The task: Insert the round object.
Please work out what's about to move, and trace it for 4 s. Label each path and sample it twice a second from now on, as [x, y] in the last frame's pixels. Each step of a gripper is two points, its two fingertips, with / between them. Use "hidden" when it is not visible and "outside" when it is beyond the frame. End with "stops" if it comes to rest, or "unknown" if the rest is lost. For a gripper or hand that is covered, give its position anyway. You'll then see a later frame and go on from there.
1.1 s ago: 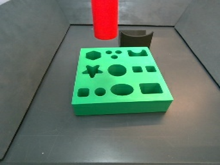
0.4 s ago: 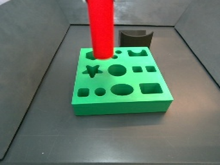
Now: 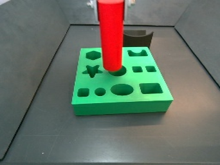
red cylinder: [112, 34] [123, 41] [124, 40] [118, 42] [117, 42] [118, 44] [117, 49] [115, 53] [114, 56]
green block with shaped holes: [120, 81] [120, 81] [120, 81] [120, 81] [120, 81] [120, 81] [118, 80] [116, 78] [115, 78]
gripper: [120, 19]/[103, 20] [132, 28]/[116, 28] [133, 28]/[117, 29] [124, 31]/[107, 31] [125, 30]/[108, 30] [126, 31]/[110, 31] [124, 40]/[109, 39] [122, 46]/[108, 45] [122, 46]/[108, 45]

